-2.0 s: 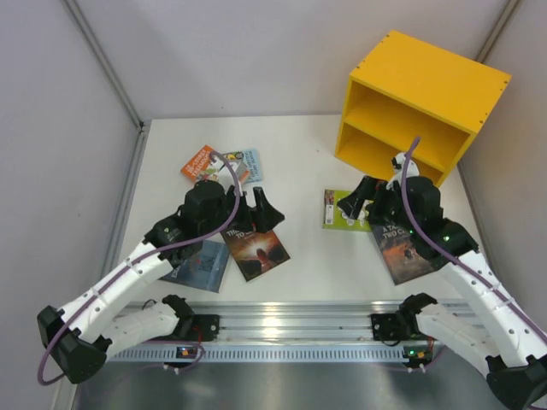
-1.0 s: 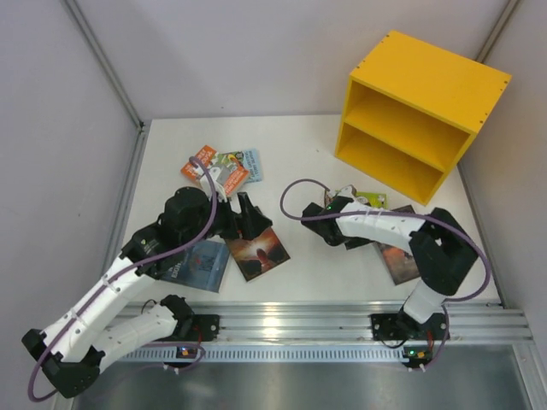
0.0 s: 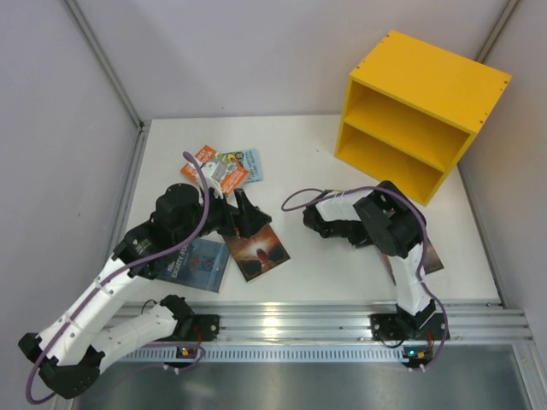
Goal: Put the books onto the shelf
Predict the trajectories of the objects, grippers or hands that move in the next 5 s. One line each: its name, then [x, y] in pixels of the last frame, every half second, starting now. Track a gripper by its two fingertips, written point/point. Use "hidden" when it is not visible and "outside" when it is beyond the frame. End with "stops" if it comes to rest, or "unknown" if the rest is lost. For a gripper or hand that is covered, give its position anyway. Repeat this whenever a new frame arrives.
A Tale of Two Cities book: [404, 244] [384, 230] [363, 216] [341, 207] [321, 215] [315, 209] [315, 181] [305, 162] [304, 169] [307, 170] [310, 171]
lime green book: [356, 211] [350, 210] [345, 209] [339, 208] stops
robot's left gripper: [246, 213]/[270, 217] [238, 203]/[264, 205] [233, 174]/[255, 164] [266, 186]/[284, 178] [289, 213]/[305, 206] [303, 213]/[306, 211] [300, 179]/[303, 176] [288, 157]/[289, 154] [288, 167]/[289, 165] [288, 165]/[290, 161] [293, 171]/[294, 167]
robot's right gripper: [380, 239]/[387, 234] [371, 237]/[374, 235] [358, 216]/[362, 214] [328, 217]/[331, 215] [309, 227]/[311, 225] [299, 234]/[306, 227] [288, 231]/[308, 220] [297, 222]/[329, 218] [308, 201]/[333, 202] [303, 214]/[318, 193] [316, 195]/[317, 193]

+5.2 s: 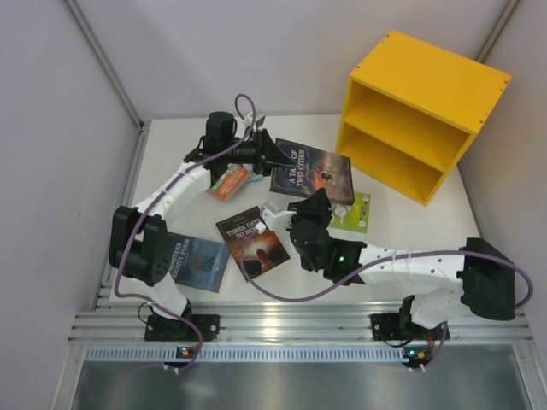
A Tale of Two Cities book: [312, 171] [349, 158] [373, 148] [387, 142] [400, 136] [405, 135] [408, 134] [409, 139] [416, 143] [417, 142] [420, 140]
robot's left gripper: [295, 169]/[297, 165] [300, 159]/[308, 144] [254, 159]/[270, 147] [250, 177]/[266, 165] [249, 177]/[265, 165] [249, 176]/[265, 164] [249, 177]/[265, 165] [249, 181]/[264, 169] [250, 182]/[265, 170] [253, 183]/[269, 172] [257, 185]/[273, 174]
robot's right gripper: [320, 191]/[322, 188] [353, 172]/[354, 169] [381, 162]/[382, 158] [395, 148]/[396, 145] [399, 153]/[400, 150] [393, 133]/[394, 130] [398, 124]/[399, 122] [404, 151]/[406, 148] [411, 156]/[413, 153] stops

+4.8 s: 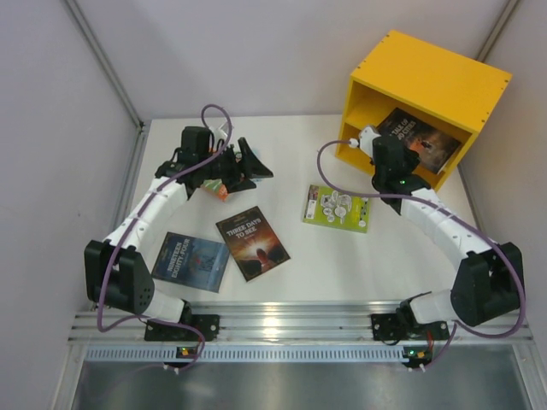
A Tale of Two Cities book: [418, 141] [423, 139] [426, 136] [426, 136] [427, 136] [429, 135] [430, 133] stops
robot's left gripper: [256, 185]/[272, 174] [257, 185]/[274, 175] [256, 186]/[273, 176] [254, 186]/[272, 176] [250, 178]/[268, 168] [248, 178]/[267, 168] [247, 178]/[266, 168] [246, 178]/[265, 168] [245, 177]/[264, 167] [244, 177]/[263, 168] [241, 180]/[259, 173]
robot's right gripper: [411, 159]/[416, 153] [419, 156]/[422, 152] [419, 157]/[428, 148] [406, 143]/[406, 143] [401, 149]/[401, 149] [408, 148]/[408, 148] [411, 146]/[411, 146] [414, 145]/[414, 144] [416, 145]/[417, 144] [417, 144]/[418, 144] [373, 163]/[390, 154]

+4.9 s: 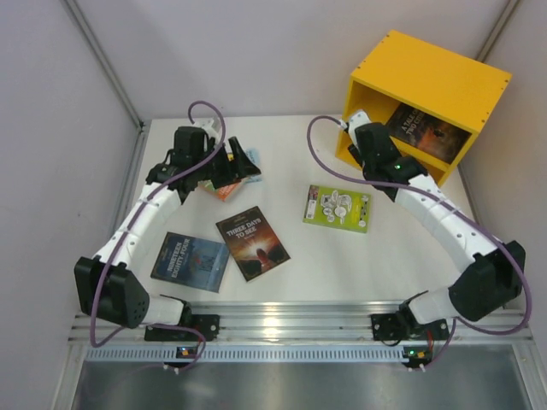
Three Days to See book: [253, 243] [253, 243] [253, 243] [257, 241] [264, 238] [271, 235] [275, 230] [283, 227] [311, 183] [367, 127] [387, 120]
robot's left gripper: [240, 179]/[259, 171] [257, 205]/[276, 200] [203, 223]/[226, 211] [213, 234]/[232, 222] [229, 227]/[233, 224] [259, 205]/[259, 205] [260, 211]/[261, 210] [259, 209]/[260, 207] [212, 142]/[227, 123] [212, 168]/[226, 151] [213, 166]/[228, 150]
robot's right gripper: [378, 161]/[392, 153] [332, 217]/[357, 219] [303, 226]/[325, 227] [306, 228]/[327, 228] [308, 227]/[330, 226] [267, 231]/[287, 220] [271, 244]/[282, 235] [279, 234]/[281, 232] [305, 187]/[306, 186] [361, 129]/[362, 127] [382, 118]/[383, 116]

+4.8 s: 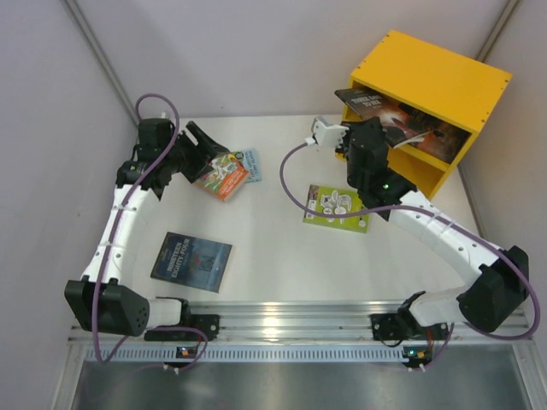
Three Days to See book: [383, 117] [392, 122] [400, 126] [409, 128] [414, 130] [420, 131] stops
robot's left gripper: [212, 167]/[227, 150] [216, 172]/[230, 157] [217, 179]/[233, 165] stops
robot's right gripper: [374, 119]/[375, 117] [383, 120]/[384, 118] [389, 129]/[389, 127] [400, 132]/[402, 129] [404, 141]/[409, 134] [410, 138]/[411, 137] [418, 139]/[421, 134] [415, 144]/[418, 140] [408, 148]/[413, 142] [404, 143]/[408, 138] [396, 144]/[400, 138]

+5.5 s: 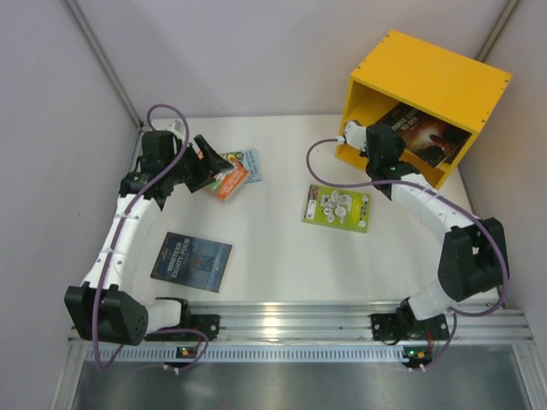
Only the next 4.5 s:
robot's right gripper: [396, 144]/[399, 139] [404, 140]/[405, 139] [411, 140]/[411, 139] [413, 140]/[414, 139] [413, 140]/[414, 139] [417, 141]/[420, 137] [418, 141]/[420, 140] [415, 145]/[416, 144] stops

